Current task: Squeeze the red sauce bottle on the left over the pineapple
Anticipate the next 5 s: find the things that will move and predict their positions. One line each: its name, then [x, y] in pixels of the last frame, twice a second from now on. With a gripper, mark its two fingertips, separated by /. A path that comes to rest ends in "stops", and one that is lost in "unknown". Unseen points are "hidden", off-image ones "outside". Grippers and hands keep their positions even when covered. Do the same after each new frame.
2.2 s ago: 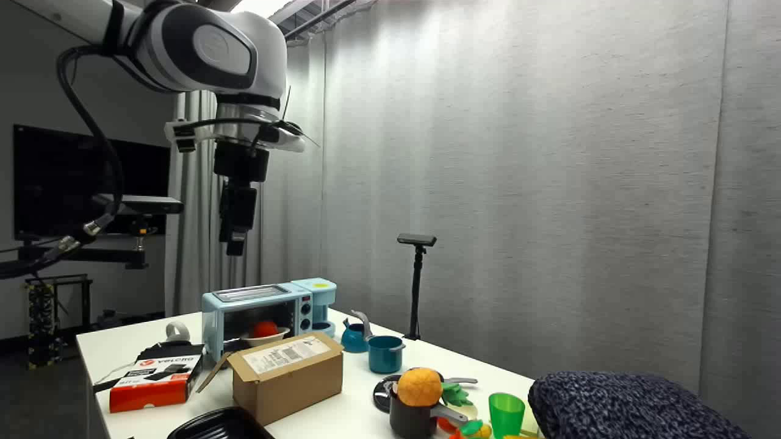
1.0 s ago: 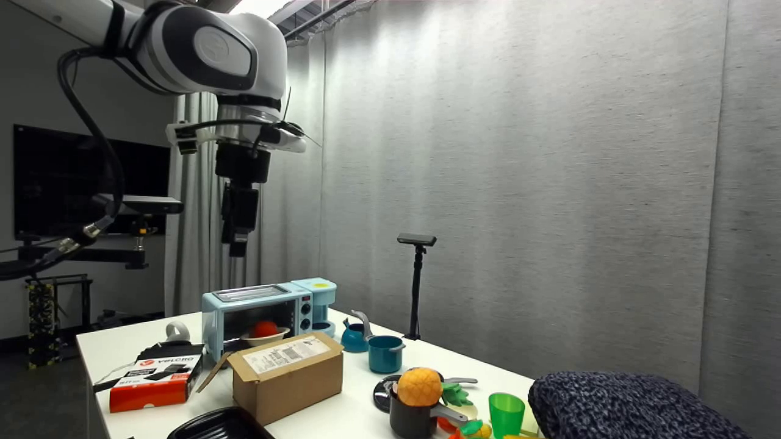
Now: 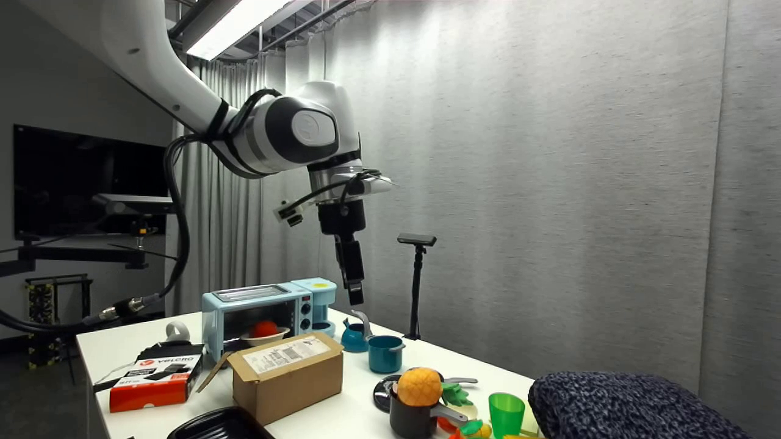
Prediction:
gripper: [358, 302]/[351, 288] [358, 311]/[354, 296] [396, 355]/[405, 330] [429, 370]/[448, 343] [443, 370]/[465, 344] [443, 369]/[465, 343] [443, 369]/[465, 343] [435, 386]/[462, 361] [437, 438]/[469, 413] outside/[468, 438] outside

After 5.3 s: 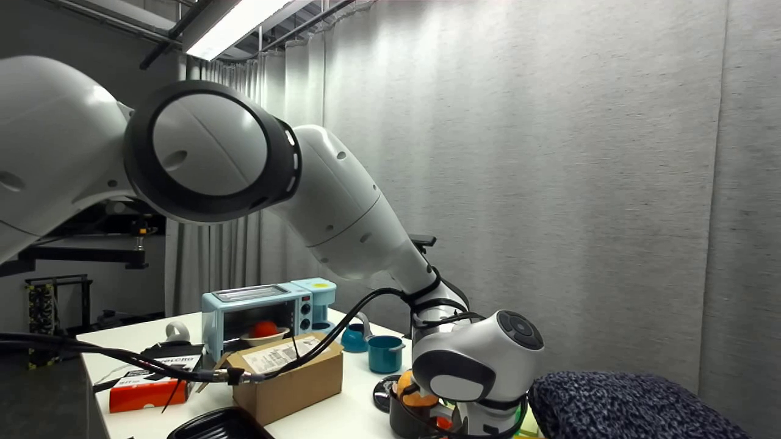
red sauce bottle: hidden hidden [463, 428] [464, 395] [464, 388] [489, 378] [487, 348] [475, 328] [479, 321] stops
gripper: outside outside outside [465, 402]/[469, 398] [464, 401]/[469, 396] [494, 391]/[498, 386] [495, 355]/[495, 351] [483, 331]/[482, 328] [497, 319]/[494, 318] [484, 321]/[481, 320] [486, 320]/[483, 319]

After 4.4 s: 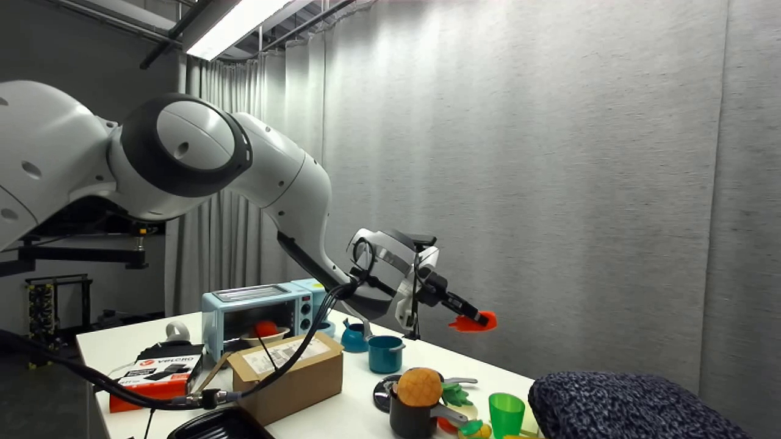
red sauce bottle: [475, 322] [476, 321] [476, 318] [465, 326] [459, 335] [462, 332] [459, 339] [456, 347] [457, 352] [469, 344] [478, 339]
gripper: [485, 321]/[483, 320] [486, 320]/[483, 319] [486, 315]/[483, 314] [474, 322]/[472, 322] [467, 334]/[466, 333] [470, 325]/[468, 325] [464, 329]/[462, 328] [464, 333]/[463, 332] [468, 354]/[467, 352] [477, 343]/[476, 339] [487, 343]/[487, 337]

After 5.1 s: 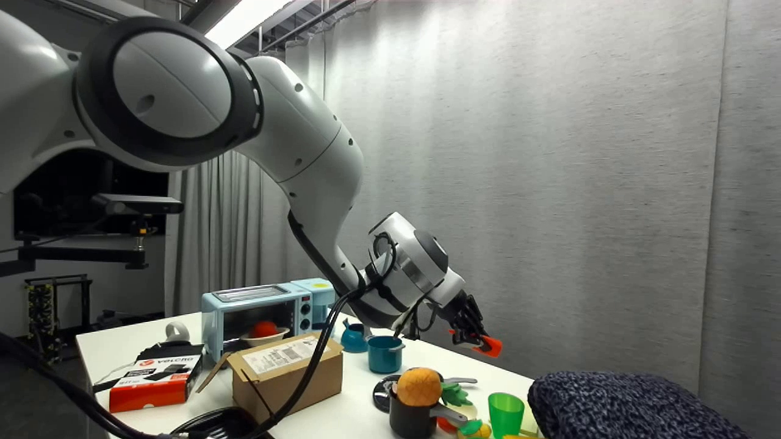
red sauce bottle: [480, 343] [470, 346] [460, 349] [461, 371] [451, 402] hidden hidden hidden hidden hidden hidden
gripper: [487, 349]/[487, 343] [483, 353]/[483, 347] [459, 354]/[462, 349] [468, 381]/[472, 378] [446, 429]/[451, 426] outside outside outside outside outside/[476, 412] [524, 407]/[521, 376]

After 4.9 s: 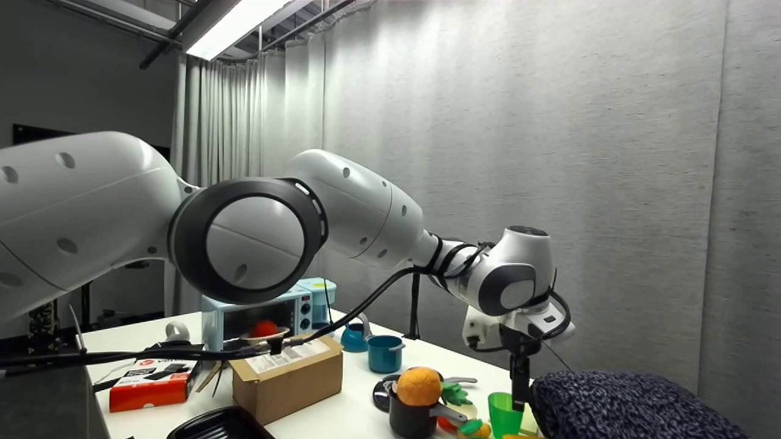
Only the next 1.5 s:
gripper: [518, 410]/[517, 379] [511, 398]/[509, 370] [516, 419]/[507, 393] [517, 431]/[510, 401]

